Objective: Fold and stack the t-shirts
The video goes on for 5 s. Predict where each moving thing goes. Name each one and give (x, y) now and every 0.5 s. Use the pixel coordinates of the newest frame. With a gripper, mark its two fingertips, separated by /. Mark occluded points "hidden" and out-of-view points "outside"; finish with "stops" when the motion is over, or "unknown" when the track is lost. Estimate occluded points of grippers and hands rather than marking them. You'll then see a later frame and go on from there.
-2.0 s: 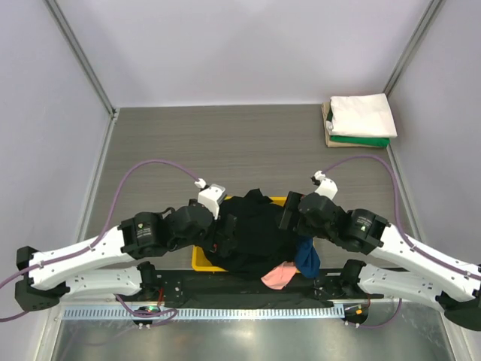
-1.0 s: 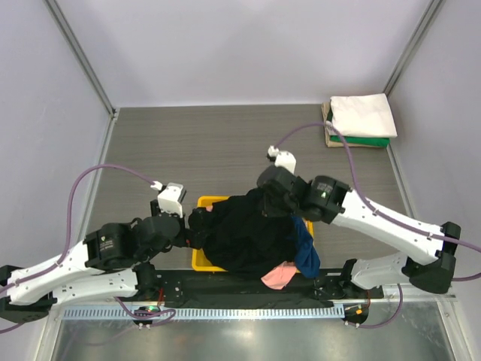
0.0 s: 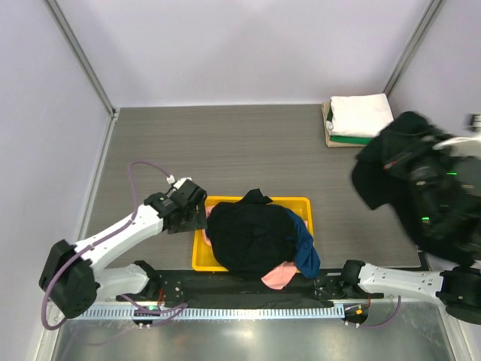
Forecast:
black t-shirt with blue star logo: (406, 184) (339, 184) (344, 201) (294, 181) (259, 165) (262, 183) stops
yellow bin of clothes: (253, 234) (234, 203) (152, 144) (143, 138) (140, 135) (137, 135) (133, 135) (119, 133) stops
robot's left gripper: (182, 229)/(203, 226) (189, 213)/(191, 212) (135, 177)/(136, 174) (126, 174)/(126, 151) (115, 168)/(119, 141) (136, 194)/(151, 172) (177, 153)/(196, 141) (155, 144)/(172, 131) (213, 166)/(236, 163) (223, 177)/(243, 174) (236, 167)/(249, 164)
robot's right gripper: (383, 131)/(387, 132) (364, 161)/(367, 162) (349, 172)/(351, 173) (299, 175)/(302, 175) (284, 123)/(296, 123) (299, 200)/(325, 207) (284, 201)/(310, 206) (286, 201)/(312, 204) (293, 200)/(319, 205) (297, 205)/(323, 211) (297, 209)/(323, 215)

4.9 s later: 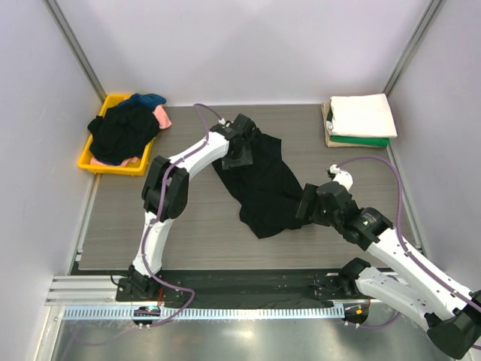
black t-shirt with blue star logo: (262, 183) (262, 183) (262, 183) (262, 183) (261, 181) (249, 184) (245, 185) stops
robot's left gripper: (233, 170)/(247, 167) (242, 167)/(250, 165) (239, 148)/(256, 146) (246, 157)/(250, 157) (222, 143)/(222, 143) (157, 233)/(182, 223) (165, 227)/(184, 213) (174, 210)/(177, 208) (153, 179)/(153, 179) (154, 207)/(155, 207) (155, 208)/(155, 207)
robot's right gripper: (297, 208)/(323, 214) (297, 209)/(323, 215) (296, 210)/(322, 215) (296, 210)/(322, 216) (297, 210)/(322, 216) (295, 212)/(320, 219) (279, 226)/(301, 232) (257, 232)/(276, 233) (321, 190)/(326, 193) (314, 204)/(335, 216) (286, 204)/(302, 212)

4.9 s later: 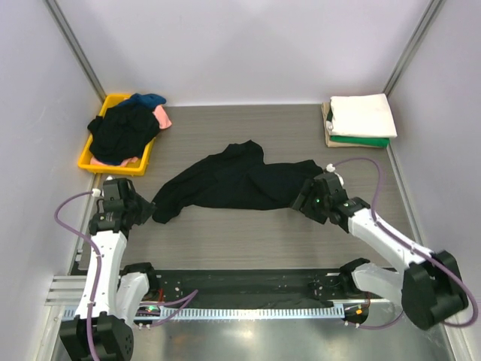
black t-shirt with blue star logo: (242, 183) (242, 183) (239, 184) (243, 203) (246, 200) (245, 207) (244, 215) (244, 215) (250, 195) (254, 191) (241, 230)
robot's left gripper: (155, 208)/(155, 207) (155, 207)/(155, 207) (150, 201)/(150, 201) (105, 174)/(105, 174) (70, 110)/(70, 110) (160, 159)/(160, 159) (165, 161)/(165, 161) (167, 179)/(167, 179) (167, 169)/(167, 169) (106, 126)/(106, 126) (99, 159)/(99, 159)
robot's right gripper: (290, 206)/(306, 214) (281, 199)/(285, 200) (295, 182)/(296, 182) (342, 168)/(343, 169) (392, 152)/(392, 153) (302, 183)/(329, 189) (322, 204)/(345, 217) (328, 204)/(341, 217) (338, 196)/(338, 196) (435, 132)/(435, 132) (382, 178)/(382, 178)

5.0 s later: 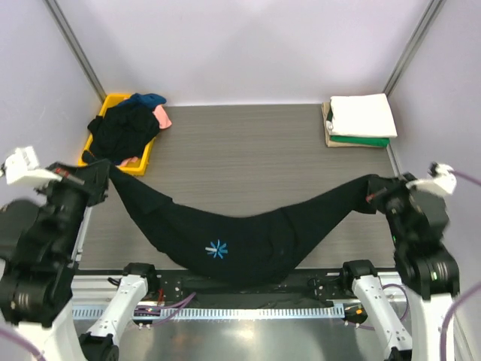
black t-shirt with blue star logo: (239, 233) (247, 216) (252, 209) (252, 211) (252, 211) (252, 211) (252, 211) (252, 199) (252, 183) (244, 199) (247, 220)
robot's left gripper: (107, 157)/(107, 157) (94, 150)/(94, 150) (142, 198)/(143, 198) (150, 201)/(150, 201) (150, 199)/(151, 198) (150, 199)/(151, 198) (150, 199)/(150, 198) (142, 192)/(143, 192) (95, 157)/(95, 157) (12, 118)/(13, 118) (166, 90)/(180, 83)
robot's right gripper: (372, 176)/(372, 176) (386, 151)/(399, 157) (345, 174)/(366, 192) (275, 176)/(295, 180) (264, 166)/(280, 167) (269, 170)/(281, 170) (274, 173)/(274, 173) (292, 135)/(292, 135) (364, 136)/(364, 136) outside (348, 132)/(349, 133)

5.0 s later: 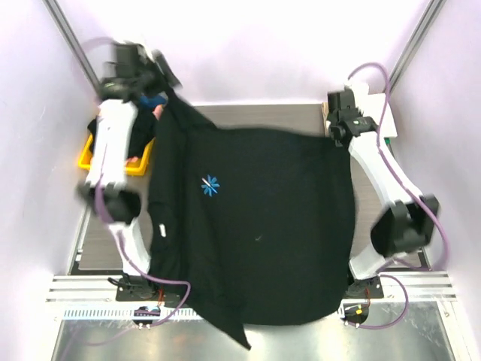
black t-shirt with blue star logo: (247, 220) (249, 231) (250, 235) (250, 235) (250, 235) (249, 233) (249, 232) (249, 232) (248, 216) (245, 191) (244, 190)
robot's left gripper: (167, 91)/(181, 84) (168, 148)/(189, 140) (194, 166)/(210, 160) (203, 168)/(216, 162) (208, 164)/(216, 161) (211, 158)/(211, 157) (228, 132)/(245, 124) (188, 179)/(208, 173) (181, 183)/(199, 177) (187, 139)/(203, 130) (172, 132)/(194, 123)
robot's right gripper: (348, 133)/(349, 133) (324, 144)/(346, 150) (304, 168)/(324, 172) (303, 165)/(323, 169) (304, 165)/(324, 169) (304, 167)/(325, 171) (304, 168)/(325, 172) (303, 182)/(323, 187) (300, 175)/(319, 179) (290, 134)/(307, 139) (301, 129)/(322, 137)

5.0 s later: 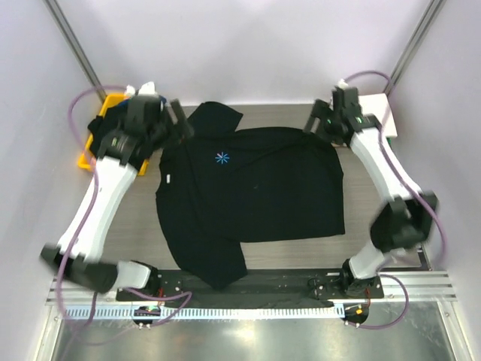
black t-shirt with blue star logo: (244, 190) (244, 190) (244, 190) (244, 190) (244, 187) (245, 172) (246, 161) (247, 159) (247, 159) (248, 156) (244, 143)
robot's left gripper: (171, 140)/(193, 130) (183, 255)/(203, 249) (188, 264)/(207, 258) (193, 257)/(202, 253) (194, 246)/(195, 245) (188, 197)/(188, 197) (180, 157)/(196, 150) (164, 198)/(182, 187) (167, 205)/(183, 194) (173, 181)/(174, 181) (156, 171)/(156, 171)
robot's right gripper: (305, 131)/(326, 140) (328, 204)/(343, 222) (328, 217)/(340, 236) (332, 225)/(333, 226) (334, 225)/(334, 225) (335, 196)/(335, 196) (321, 156)/(337, 171) (329, 181)/(348, 197) (327, 185)/(340, 197) (337, 182)/(338, 182) (353, 179)/(353, 179)

